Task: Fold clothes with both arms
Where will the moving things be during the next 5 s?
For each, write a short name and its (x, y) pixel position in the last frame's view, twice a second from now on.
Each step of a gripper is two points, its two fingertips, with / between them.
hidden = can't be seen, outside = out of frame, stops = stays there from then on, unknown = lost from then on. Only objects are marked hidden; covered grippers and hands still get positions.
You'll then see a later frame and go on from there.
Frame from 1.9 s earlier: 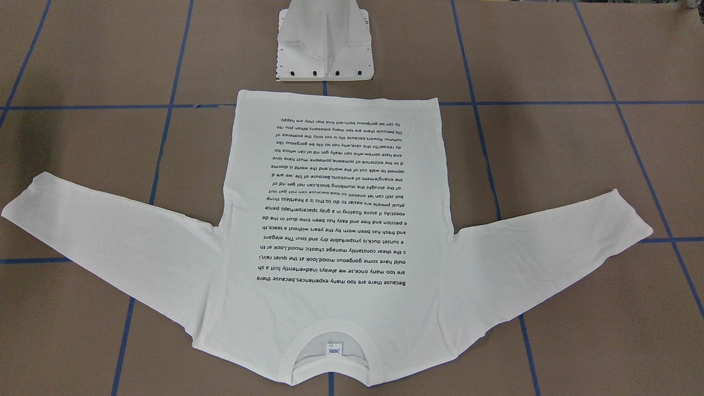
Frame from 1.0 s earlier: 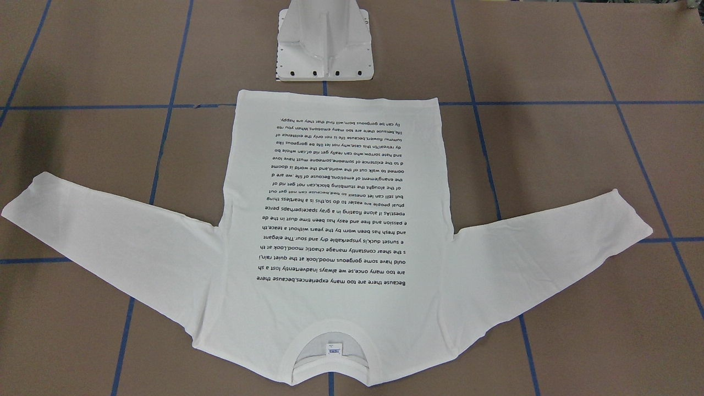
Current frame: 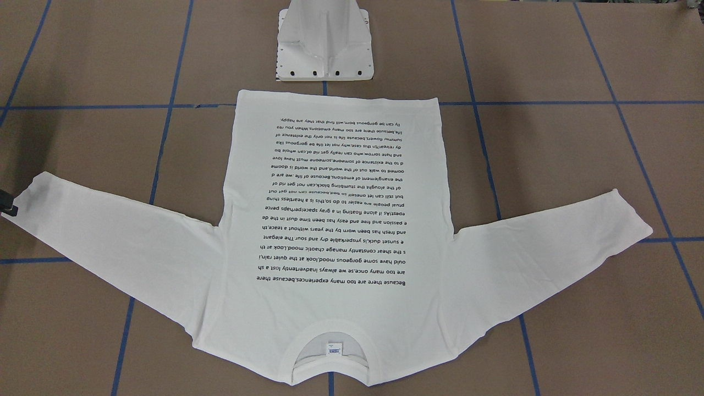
white long-sleeved shirt with black text: (332, 243) (333, 243) (333, 243) (333, 243) (345, 245) (357, 247) (366, 248) (369, 248) stops
robot's right gripper: (16, 212)/outside (21, 218)/outside (15, 215)/(6, 215) (23, 206)/(22, 206) (78, 224)/(78, 224) (199, 253)/(199, 252) (353, 257)/(352, 257) (425, 237)/(424, 237) (439, 233)/(438, 233) (446, 231)/(445, 231) (453, 233)/(440, 233)

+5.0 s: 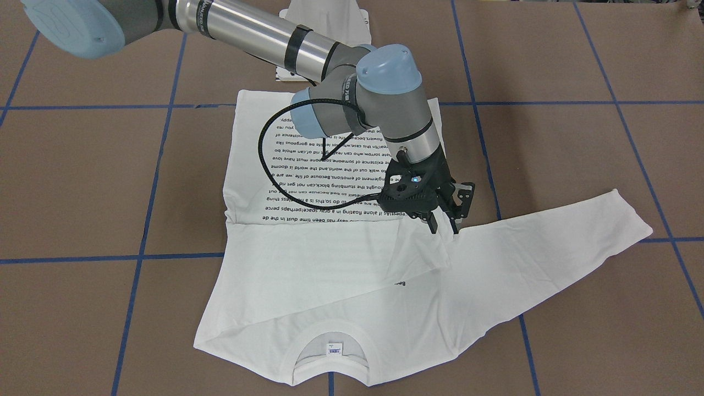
white long-sleeved shirt with black text: (374, 248) (374, 248) (374, 248) (374, 248) (374, 248) (374, 248) (374, 248) (374, 248) (372, 247) (362, 247) (352, 247)
robot's left gripper: outside outside/(675, 148) (702, 203)/(666, 194) (673, 223)/(641, 216) (655, 222)/(628, 215) (655, 222)/(632, 217) (654, 226)/(631, 221) (646, 228)/(632, 224) (625, 229)/(625, 229) (562, 222)/(562, 222) (438, 205)/(437, 205)
robot's right gripper: (454, 233)/(439, 233) (462, 229)/(416, 229) (353, 234)/(313, 230) (288, 229)/(253, 224) (279, 230)/(245, 224) (280, 227)/(246, 222) (280, 225)/(246, 220) (278, 222)/(244, 218) (269, 219)/(236, 215) (213, 224)/(181, 221) (150, 232)/(117, 230)

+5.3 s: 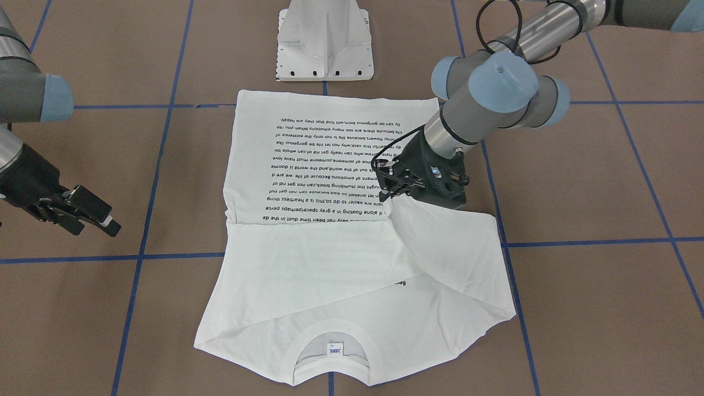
robot's left gripper: (382, 201)/(382, 201) (312, 216)/(312, 216) (259, 215)/(258, 215) (238, 214)/(238, 214) (241, 214)/(230, 210) (260, 210)/(218, 200) (323, 210)/(286, 201) (386, 200)/(351, 190) (408, 196)/(373, 185) (414, 190)/(380, 179) (420, 184)/(386, 173)
robot's right gripper: (118, 233)/(84, 232) (95, 226)/(62, 226) (86, 223)/(53, 223) (85, 217)/(52, 218) (86, 216)/(53, 218) (104, 212)/(73, 211) (179, 182)/(150, 178) (239, 137)/(206, 130) (262, 108)/(234, 99) (266, 98)/(241, 87) (261, 101)/(238, 90)

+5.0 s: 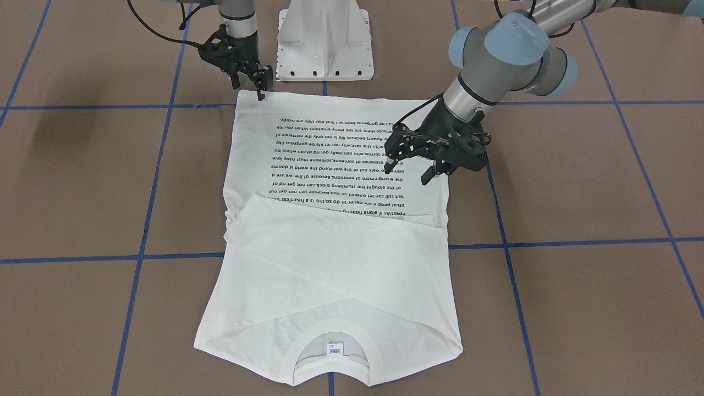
robot's left gripper: (420, 184)/(386, 173) (421, 184)/(387, 173) (421, 183)/(386, 173) (421, 183)/(386, 173) (420, 184)/(386, 173) (420, 184)/(386, 173) (421, 184)/(386, 173) (421, 184)/(387, 173) (421, 184)/(387, 173) (425, 174)/(392, 168) (434, 134)/(400, 135)
robot's right gripper: (261, 101)/(238, 90) (255, 102)/(241, 95) (249, 100)/(242, 96) (251, 97)/(235, 88) (252, 95)/(235, 87) stops

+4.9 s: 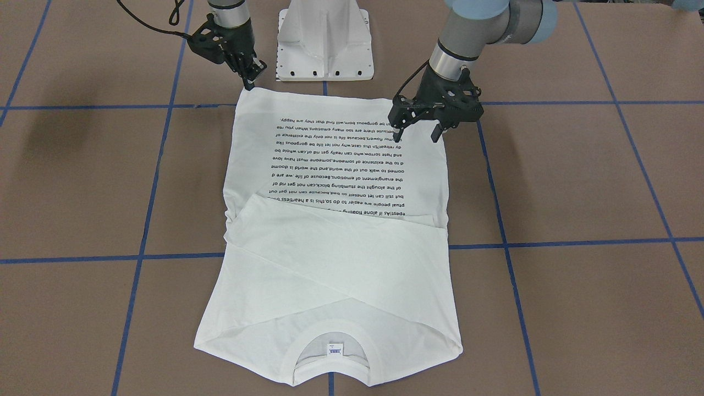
white long-sleeved shirt with black text: (334, 243) (334, 243) (334, 243) (334, 243) (334, 243) (334, 243) (336, 236) (338, 225) (340, 213) stops
robot's left gripper: (431, 143)/(396, 142) (447, 113)/(416, 118) (443, 104)/(415, 111) (442, 103)/(416, 110) (443, 102)/(422, 108) (442, 101)/(424, 107) (431, 102)/(429, 102) (420, 82)/(419, 82) (403, 50)/(403, 51) (405, 45)/(405, 45) (415, 69)/(415, 69)
robot's right gripper: (251, 90)/(251, 90) (252, 91)/(252, 91) (252, 91)/(252, 91) (252, 90)/(252, 90) (252, 90)/(252, 90) (252, 90)/(252, 90) (252, 89)/(252, 89) (248, 87)/(248, 87) (237, 73)/(237, 73) (234, 58)/(234, 58) (237, 67)/(237, 67)

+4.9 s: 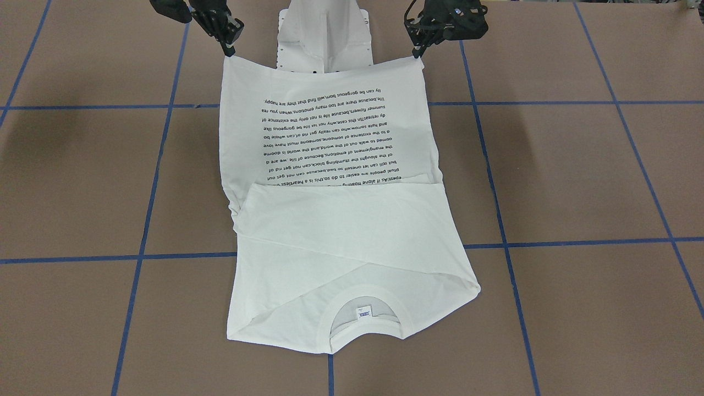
white long-sleeved shirt with black text: (339, 208) (342, 228) (346, 247) (351, 254) (352, 259) (351, 261) stops
robot's left gripper: (414, 59)/(414, 59) (417, 123)/(417, 123) (443, 174)/(442, 174) (469, 210)/(469, 210) (487, 250)/(487, 250) (486, 261)/(486, 261) (490, 270)/(490, 270) (492, 285)/(492, 285) (497, 284)/(486, 286) (497, 283)/(484, 286) (503, 279)/(488, 282)
robot's right gripper: (232, 58)/(232, 58) (239, 126)/(239, 126) (229, 196)/(229, 196) (237, 263)/(237, 263) (242, 308)/(242, 308) (236, 320)/(236, 320) (211, 328)/(211, 328) (212, 326)/(212, 326) (220, 328)/(213, 324) (218, 286)/(195, 271) (229, 229)/(207, 212)

